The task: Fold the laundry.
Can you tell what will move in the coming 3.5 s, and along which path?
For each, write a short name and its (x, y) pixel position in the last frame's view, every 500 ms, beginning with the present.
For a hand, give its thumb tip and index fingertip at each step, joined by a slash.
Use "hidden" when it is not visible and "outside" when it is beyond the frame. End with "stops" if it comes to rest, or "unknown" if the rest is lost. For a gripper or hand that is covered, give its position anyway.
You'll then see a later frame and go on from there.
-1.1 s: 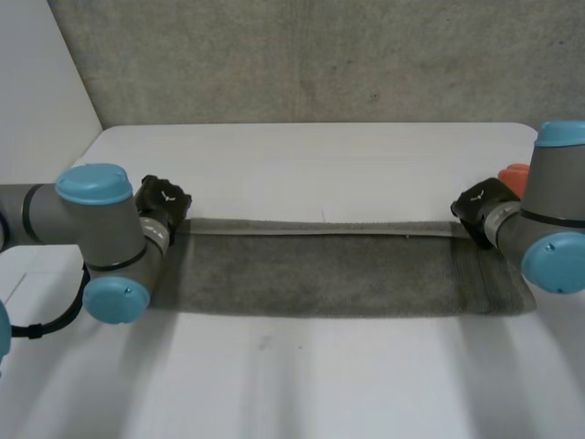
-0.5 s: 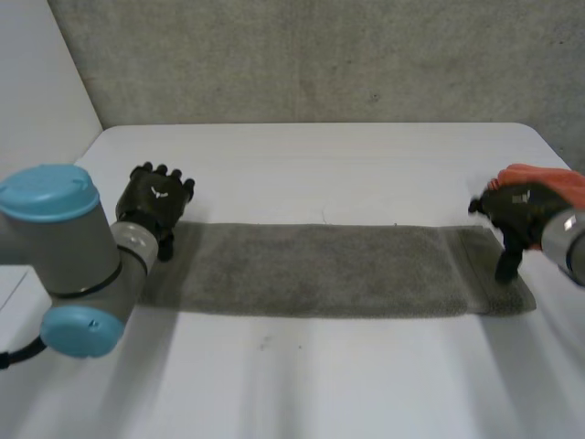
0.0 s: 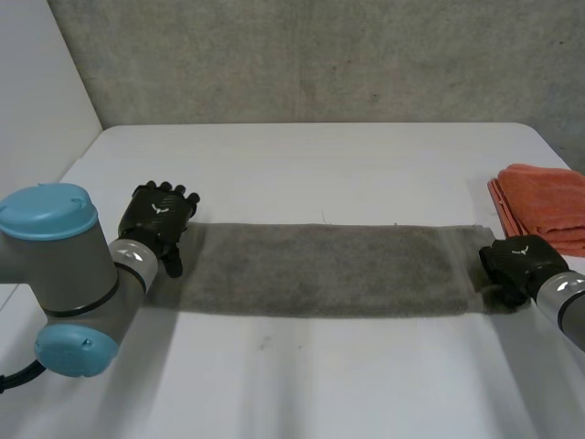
gray towel: (335, 269) (346, 277) (357, 285) (356, 285) (348, 284) (308, 284) (302, 281) (302, 281)
left robot hand: (175, 273)/(194, 203) (156, 254)/(167, 179) (136, 234)/(141, 155) (152, 250)/(160, 171) (162, 260)/(172, 182) (147, 247)/(156, 167) (203, 273)/(216, 194) (234, 299)/(245, 225)
right robot hand: (505, 299)/(487, 272) (379, 293)/(349, 259) (253, 286)/(211, 247) (345, 270)/(324, 235) (389, 263)/(380, 232) (239, 294)/(207, 262) (332, 306)/(292, 245) (409, 327)/(386, 277)

